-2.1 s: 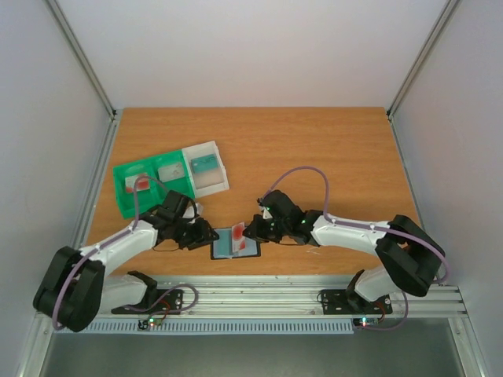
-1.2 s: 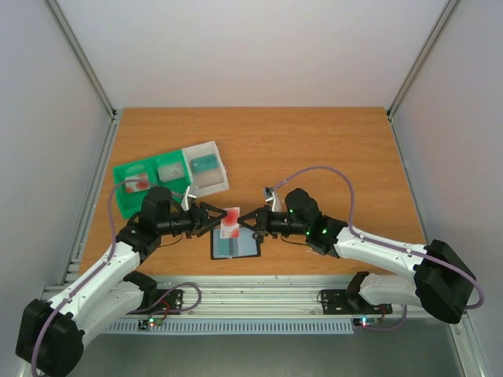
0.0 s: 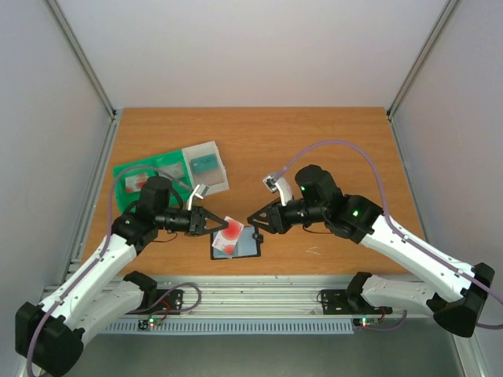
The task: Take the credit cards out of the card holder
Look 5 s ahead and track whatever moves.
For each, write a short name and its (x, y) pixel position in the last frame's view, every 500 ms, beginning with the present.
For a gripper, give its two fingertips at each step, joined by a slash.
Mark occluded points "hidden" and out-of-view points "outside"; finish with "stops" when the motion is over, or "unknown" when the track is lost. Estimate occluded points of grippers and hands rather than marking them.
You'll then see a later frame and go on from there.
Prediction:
white card with red circles: (228, 236) (234, 253) (236, 257) (235, 258) (231, 245) (230, 212) (231, 194) (230, 193) (230, 195) (229, 198) (213, 187)
robot's left gripper: (227, 225)/(227, 225) (237, 245)/(237, 245) (238, 245)/(238, 245) (237, 246)/(237, 246) (214, 212)/(226, 218) (199, 210)/(213, 207) (207, 206)/(212, 202) (213, 200)/(214, 197) (215, 198)/(215, 198) (213, 201)/(213, 201) (203, 184)/(203, 184)
robot's right gripper: (249, 221)/(254, 217) (242, 237)/(246, 234) (240, 242)/(242, 239) (241, 242)/(241, 242) (239, 232)/(239, 232) (243, 201)/(243, 201) (246, 187)/(246, 187) (245, 187)/(245, 187) (245, 188)/(247, 191) (246, 195)/(260, 204) (253, 205)/(270, 213)

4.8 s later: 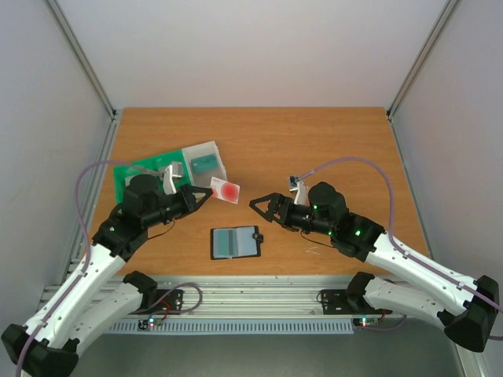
white card with red circles: (225, 190) (190, 180) (148, 174) (139, 179) (137, 176) (137, 175) (137, 176) (137, 182) (137, 182) hidden (137, 182)
robot's left gripper: (210, 191)/(210, 191) (179, 180)/(179, 180) (137, 173)/(137, 173) (124, 176)/(124, 175) (124, 168)/(124, 168) (126, 170)/(126, 169) (127, 175)/(129, 174) (121, 176)/(128, 170) (121, 181)/(137, 163) (144, 200)/(164, 181) (165, 207)/(183, 192)
robot's right gripper: (251, 204)/(267, 211) (258, 208)/(277, 213) (262, 208)/(281, 213) (265, 208)/(285, 212) (266, 204)/(286, 208) (271, 204)/(291, 207) (274, 203)/(295, 206) (276, 205)/(298, 208) (275, 206)/(297, 209) (258, 213)/(278, 217) (246, 229)/(256, 231)

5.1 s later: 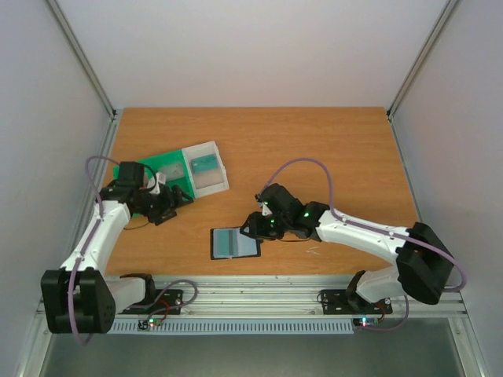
robot's left gripper: (176, 213)/(192, 200) (196, 227)/(209, 216) (200, 231)/(211, 222) (207, 235)/(215, 228) (210, 234)/(218, 227) (210, 237)/(218, 229) (210, 235)/(218, 229) (211, 235)/(218, 229) (212, 234)/(218, 228) (213, 235)/(219, 229) (216, 233)/(222, 227)
robot's right gripper: (241, 232)/(250, 233) (232, 238)/(240, 239) (231, 242)/(237, 243) (233, 243)/(233, 243) stops

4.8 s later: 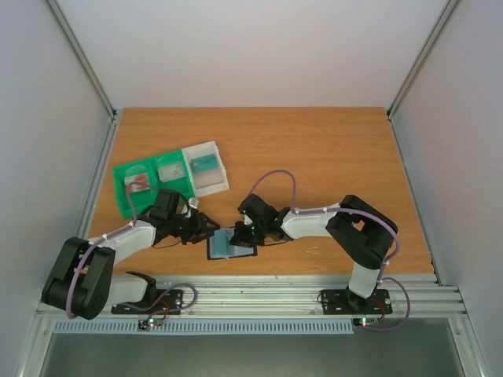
teal VIP card: (222, 243) (222, 243) (226, 242) (235, 240) (238, 240) (239, 240) (239, 240) (239, 240) (238, 240) (231, 240) (229, 235)
robot's left gripper: (214, 232)/(220, 227) (224, 235)/(230, 230) (233, 236)/(240, 230) (236, 229)/(243, 224) (226, 235)/(233, 230) (224, 240)/(231, 235) (229, 236)/(234, 233) (231, 234)/(231, 234) (229, 236)/(234, 232) (229, 232)/(229, 231) (224, 227)/(224, 227)
robot's right gripper: (231, 243)/(231, 243) (231, 244)/(233, 244) (239, 238)/(244, 238) (249, 234)/(253, 234) (245, 237)/(247, 237) (246, 241)/(248, 241) (246, 241)/(247, 241) (245, 241)/(247, 241) (245, 241)/(246, 241) (245, 241)/(246, 241) (244, 231)/(248, 230)

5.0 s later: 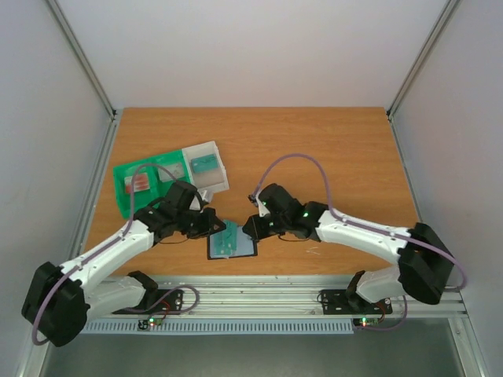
teal VIP card: (229, 235) (236, 244) (240, 249) (241, 241) (239, 202) (239, 191) (239, 189) (235, 189) (222, 179) (209, 167) (204, 160)
robot's left gripper: (225, 227)/(225, 227) (233, 234)/(233, 234) (236, 238)/(236, 238) (223, 225)/(233, 227) (221, 214)/(229, 208) (228, 203)/(230, 199) (228, 199)/(228, 199) (227, 200)/(227, 200) (216, 188)/(216, 188) (205, 174)/(205, 174) (201, 162)/(201, 162)
robot's right gripper: (244, 230)/(248, 229) (246, 230)/(252, 224) (247, 241)/(251, 237) (251, 236)/(251, 236) (252, 202)/(252, 202) (251, 193)/(251, 193) (252, 192)/(252, 192) (252, 198)/(263, 204) (256, 206)/(274, 211) (257, 209)/(275, 212) (258, 211)/(277, 214)

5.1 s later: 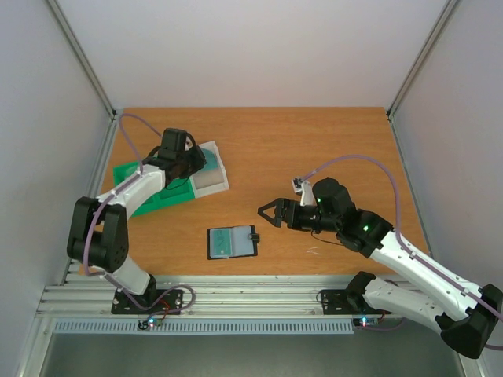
robot's left gripper: (203, 160)/(203, 160) (203, 162)/(203, 162) (202, 159)/(204, 157) (200, 160)/(205, 157) (191, 159)/(206, 152) (185, 176)/(208, 167) (185, 211)/(208, 201) (196, 232)/(211, 223) (203, 236)/(214, 228) (207, 237)/(217, 230) (210, 236)/(218, 230)
robot's right gripper: (259, 211)/(278, 215) (261, 211)/(281, 215) (262, 212)/(283, 215) (262, 212)/(282, 216) (264, 214)/(285, 218) (260, 215)/(278, 219) (250, 228)/(260, 230) (232, 237)/(239, 237) (227, 241)/(231, 241) (227, 241)/(230, 241) (232, 243)/(233, 243)

